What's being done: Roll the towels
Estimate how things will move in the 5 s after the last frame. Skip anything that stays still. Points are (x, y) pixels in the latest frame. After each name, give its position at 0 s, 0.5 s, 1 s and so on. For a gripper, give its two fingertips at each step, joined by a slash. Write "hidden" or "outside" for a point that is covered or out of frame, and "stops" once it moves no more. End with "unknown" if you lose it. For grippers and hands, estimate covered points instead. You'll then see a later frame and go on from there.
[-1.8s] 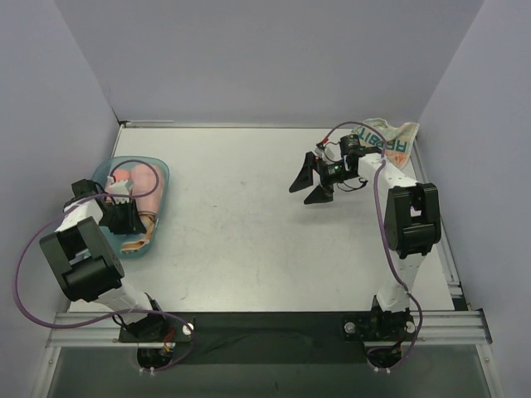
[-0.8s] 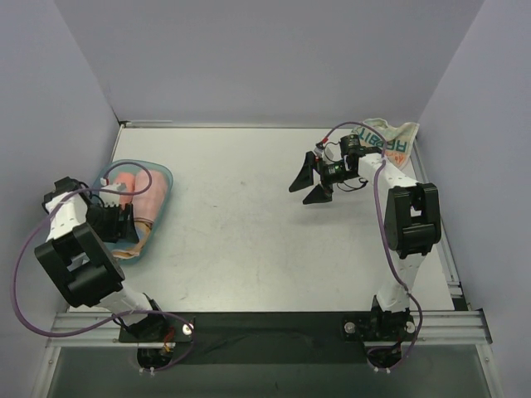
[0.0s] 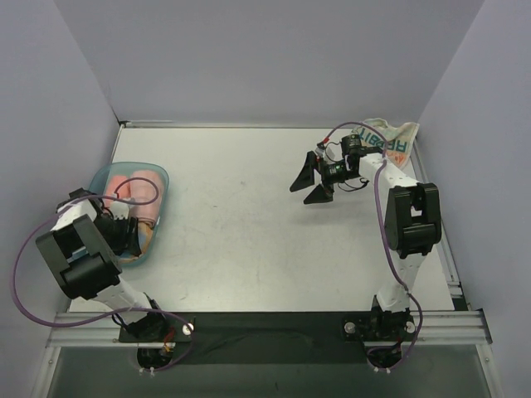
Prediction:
striped RABBIT towel: (387, 144) (387, 144) (386, 146) (384, 147) (384, 147) (384, 147) (386, 154) (383, 152) (381, 152) (375, 166) (344, 191)
robot's left gripper: (126, 255)/(141, 254) (112, 243)/(138, 244) (124, 192)/(151, 200) (151, 187)/(176, 196) (153, 189)/(177, 196) (151, 183)/(177, 189) (155, 190)/(180, 196) (158, 190)/(183, 196) (159, 192)/(183, 198) (162, 196)/(186, 202) (172, 196)/(193, 201)
robot's right gripper: (291, 189)/(304, 202) (293, 190)/(308, 202) (333, 143)/(359, 141) (360, 164)/(384, 155) (378, 169)/(393, 163) (379, 174)/(381, 173) (340, 193)/(342, 193) (371, 187)/(384, 186) (374, 190)/(381, 190) (351, 191)/(354, 191) (304, 181)/(306, 179)

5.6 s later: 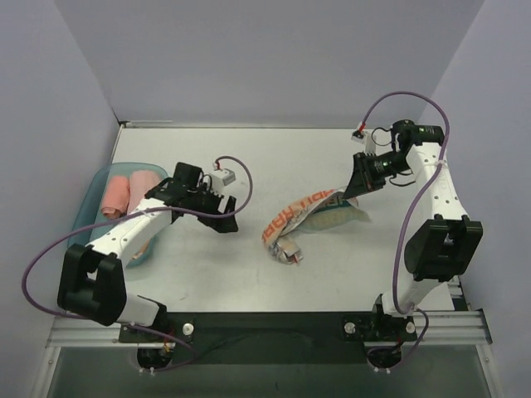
striped RABBIT towel: (309, 219) (313, 218) (319, 217) (320, 215) (313, 203) (305, 236) (307, 254) (308, 256) (308, 256) (306, 253) (295, 239)
robot's left gripper: (222, 218)/(238, 229) (270, 243)/(277, 258) (289, 242)/(292, 260) (288, 248)/(288, 248) (223, 203)/(223, 203) (220, 261)/(218, 271) (233, 237)/(236, 247) (254, 248)/(258, 255) (258, 240)/(264, 248) (261, 243)/(261, 243) (234, 203)/(234, 203)
robot's right gripper: (344, 197)/(346, 196) (354, 191)/(356, 191) (356, 191)/(358, 192) (359, 191)/(361, 191) (379, 179)/(381, 180) (378, 190)/(380, 191) (379, 211)/(381, 211) (380, 213)/(382, 213) (380, 213)/(382, 213) (380, 213)/(382, 213) (382, 203)/(384, 203)

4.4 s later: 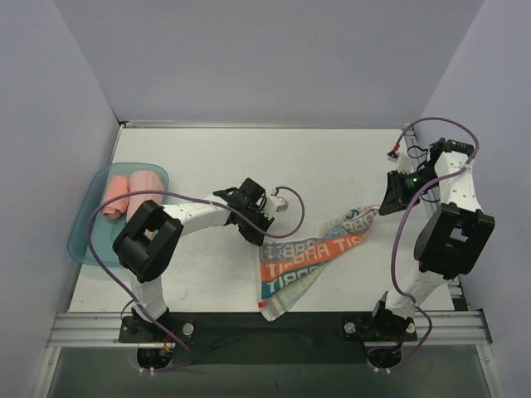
striped RABBIT towel: (308, 256) (297, 242) (286, 228) (285, 228) (285, 231) (285, 232) (287, 227) (286, 219) stops
robot's left gripper: (261, 243)/(262, 243) (237, 210)/(237, 210) (199, 203)/(199, 203) (200, 205)/(200, 205) (212, 198)/(214, 199) (211, 194)/(216, 197) (222, 221)/(226, 223) (219, 206)/(228, 211) (215, 226)/(218, 229) (212, 242)/(216, 245) (204, 241)/(208, 245)
robot's right gripper: (380, 213)/(382, 213) (382, 205)/(384, 205) (389, 215)/(391, 214) (381, 220)/(384, 219) (351, 193)/(367, 192) (355, 220)/(360, 220) (350, 239)/(355, 240) (349, 225)/(356, 225) (353, 230)/(358, 230) (357, 238)/(363, 238) (361, 251)/(366, 250)

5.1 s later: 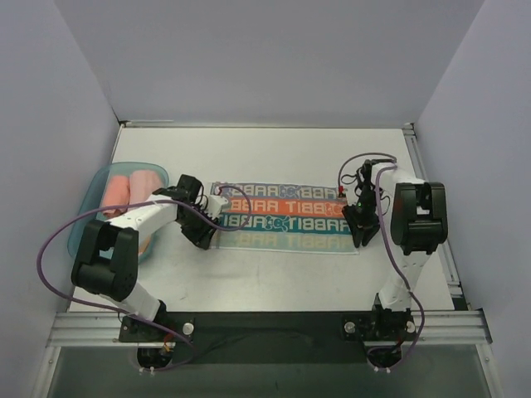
robot's left gripper: (201, 241)/(208, 248) (203, 181)/(215, 190) (202, 182)/(214, 187) (203, 184)/(215, 190) (205, 182)/(216, 185) (210, 182)/(214, 183) (212, 180)/(212, 180) (208, 167)/(208, 167) (199, 183)/(199, 183) (201, 217)/(201, 217) (201, 215)/(201, 215)
robot's right gripper: (357, 247)/(363, 245) (356, 180)/(366, 179) (347, 187)/(356, 188) (345, 189)/(352, 189) (347, 189)/(349, 189) (346, 189)/(349, 189) (346, 184)/(349, 184) (350, 178)/(353, 178) (355, 193)/(358, 193) (349, 215)/(351, 215) (349, 209)/(351, 209)

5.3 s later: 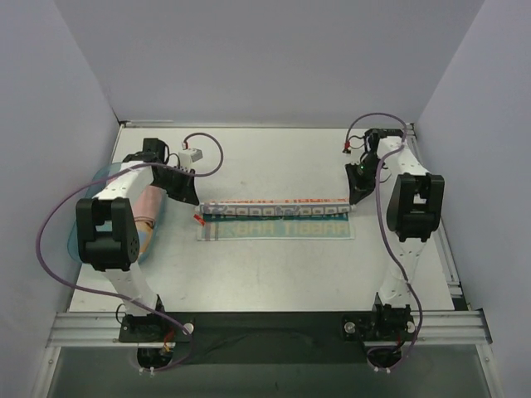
robot's left gripper: (198, 203)/(198, 203) (197, 215)/(197, 215) (198, 226)/(198, 226) (197, 216)/(197, 216) (198, 236)/(198, 236) (197, 240)/(200, 245) (201, 239)/(204, 243) (208, 245)/(210, 247) (212, 216)/(214, 217) (210, 221)/(212, 222) (216, 210)/(222, 214)
robot's right gripper: (351, 204)/(354, 203) (353, 221)/(355, 220) (351, 226)/(353, 226) (351, 216)/(354, 216) (351, 217)/(353, 217) (347, 219)/(357, 218) (349, 212)/(355, 212) (349, 222)/(353, 222) (339, 198)/(343, 198) (340, 201)/(343, 201) (350, 189)/(362, 189)

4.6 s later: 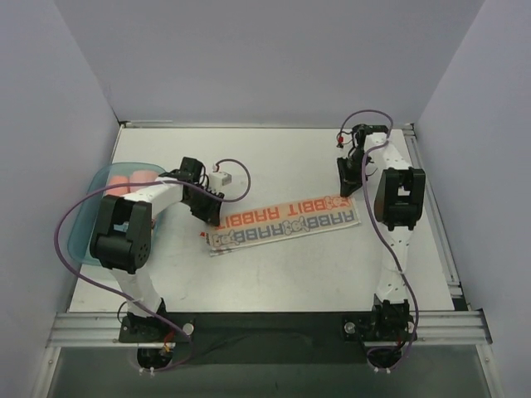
striped RABBIT towel: (283, 224) (285, 222) (285, 222) (285, 223) (286, 223) (287, 224) (291, 222) (300, 217) (290, 220) (285, 221) (284, 221)
robot's left gripper: (215, 221)/(219, 224) (214, 206)/(223, 211) (212, 203)/(226, 211) (211, 202)/(226, 211) (211, 202)/(226, 211) (211, 202)/(226, 211) (211, 202)/(226, 211) (210, 202)/(225, 209) (227, 221)/(231, 222) (232, 227)/(234, 227) (232, 227)/(235, 227)
robot's right gripper: (342, 196)/(346, 196) (358, 191)/(371, 192) (351, 205)/(362, 206) (350, 210)/(361, 211) (355, 208)/(366, 208) (355, 212)/(364, 212) (366, 214)/(368, 215) (363, 195)/(366, 195) (319, 204)/(321, 204) (300, 214)/(303, 213) (292, 212)/(295, 211)

